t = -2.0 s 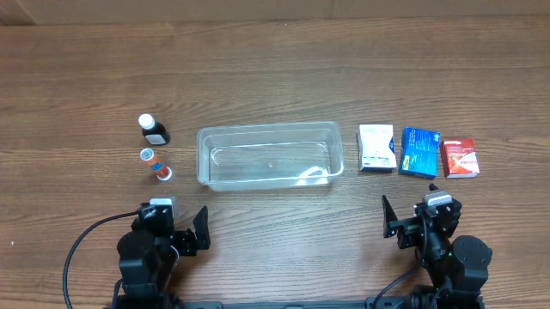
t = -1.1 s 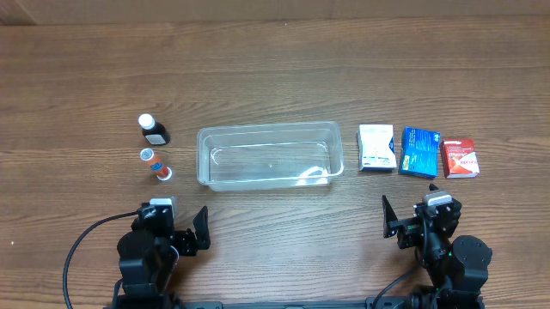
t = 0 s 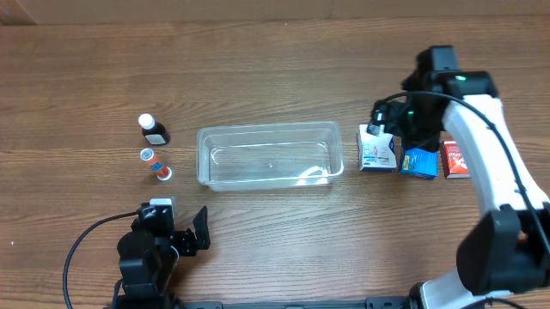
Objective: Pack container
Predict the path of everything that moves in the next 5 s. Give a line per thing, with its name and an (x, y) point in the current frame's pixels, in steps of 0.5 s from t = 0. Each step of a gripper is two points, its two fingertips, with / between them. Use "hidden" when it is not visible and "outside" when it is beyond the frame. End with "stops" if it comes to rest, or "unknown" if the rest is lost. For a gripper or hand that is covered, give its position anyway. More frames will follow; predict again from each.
white medicine box: (376, 147) (384, 150) (389, 151) (389, 151) (380, 150) (373, 148) (366, 150) (361, 154) (359, 155) (359, 154) (365, 156)
robot's right gripper: (368, 131)/(408, 143) (357, 144)/(395, 153) (363, 134)/(402, 144) (366, 131)/(406, 143) (351, 134)/(387, 148) (343, 132)/(379, 139) (351, 128)/(388, 136) (351, 152)/(387, 160) (335, 145)/(372, 145) (340, 152)/(377, 154) (346, 158)/(375, 161)

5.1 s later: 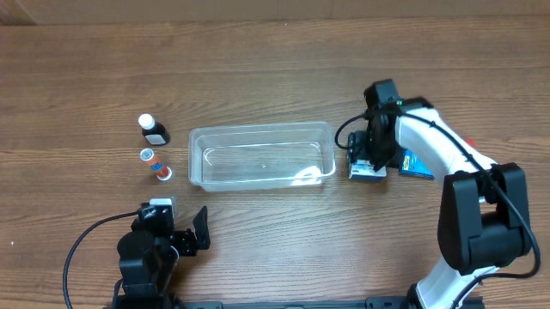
white medicine box: (367, 157) (303, 142) (306, 155) stops
blue medicine box: (419, 152) (419, 152) (419, 152) (419, 152) (419, 152) (419, 152) (366, 146) (276, 139) (270, 149) (269, 159) (269, 159)
robot's right gripper: (352, 160)/(380, 163) (288, 149)/(320, 148) (292, 154)/(329, 154) (402, 93)/(448, 110) (403, 138)/(443, 150) (397, 146)/(435, 157) (363, 130)/(396, 136) (261, 140)/(291, 140) (255, 157)/(285, 161) (265, 137)/(306, 138) (425, 121)/(465, 141)

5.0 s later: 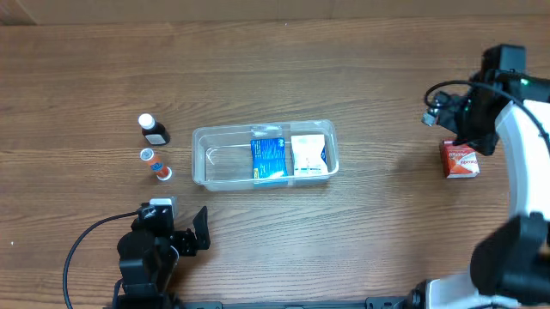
red medicine box: (460, 158) (460, 158) (450, 158) (448, 156) (444, 155) (436, 154) (391, 151) (279, 144) (235, 161) (235, 160) (240, 160)
robot's right gripper: (425, 121)/(465, 141) (439, 153)/(480, 166) (431, 155)/(452, 164) (440, 129)/(481, 148) (430, 152)/(464, 167) (415, 144)/(444, 157) (390, 145)/(415, 152) (255, 145)/(280, 143) (226, 171)/(251, 166) (225, 164)/(250, 161) (228, 158)/(259, 155)

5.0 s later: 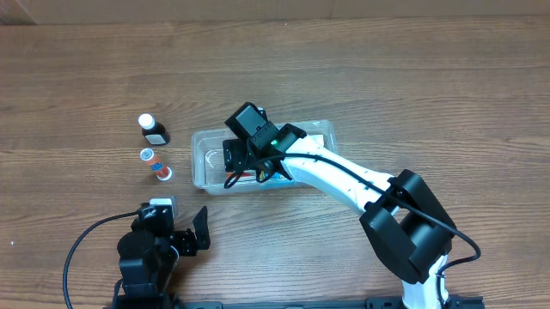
red medicine box: (240, 160) (240, 161) (240, 161) (240, 161) (240, 161) (240, 161) (240, 161) (240, 161) (237, 161) (228, 161) (228, 159)
dark bottle with white cap: (154, 130) (154, 130) (154, 130) (154, 130) (154, 130) (152, 126) (148, 115) (187, 104) (211, 141) (209, 153) (209, 150)
robot's left gripper: (164, 210)/(204, 209) (164, 210)/(204, 209) (164, 210)/(204, 209) (126, 195)/(176, 185) (109, 126)/(157, 112) (134, 132)/(163, 121) (148, 130)/(158, 127) (192, 95)/(204, 95) (208, 134)/(219, 134) (204, 146)/(215, 146) (204, 133)/(214, 133)
robot's right gripper: (228, 158)/(259, 155) (282, 101)/(324, 102) (462, 87)/(502, 122) stops

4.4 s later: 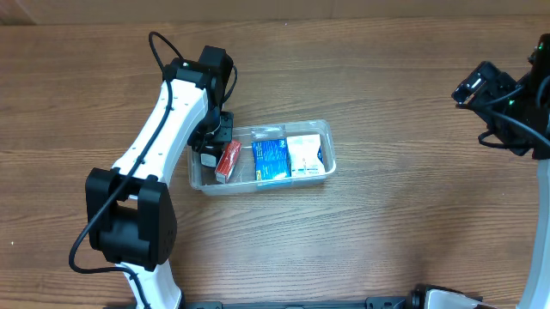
robot's left gripper: (205, 146)/(215, 146) (202, 136)/(213, 136) (202, 139)/(220, 138) (205, 139)/(221, 139) (214, 154)/(220, 155) (216, 160)/(221, 161) (247, 159)/(253, 160) (260, 153)/(267, 155) (254, 155)/(260, 156) (246, 158)/(255, 160) (250, 146)/(263, 148)

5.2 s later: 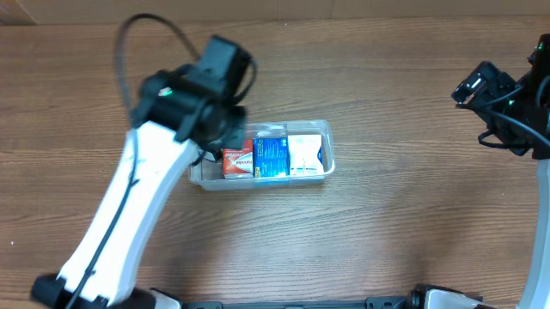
orange tube with white cap: hidden hidden (156, 164) (177, 153) (207, 138) (211, 161) (210, 160) (208, 157) stops
robot's left gripper: (208, 131)/(236, 133) (129, 160)/(155, 151) (144, 164)/(164, 158) (131, 142)/(141, 139) (195, 134)/(206, 134) (207, 161)/(216, 161) (203, 157)/(213, 158) (201, 154)/(210, 154) (204, 150)/(215, 150) (186, 139)/(219, 138) (65, 163)/(123, 134)

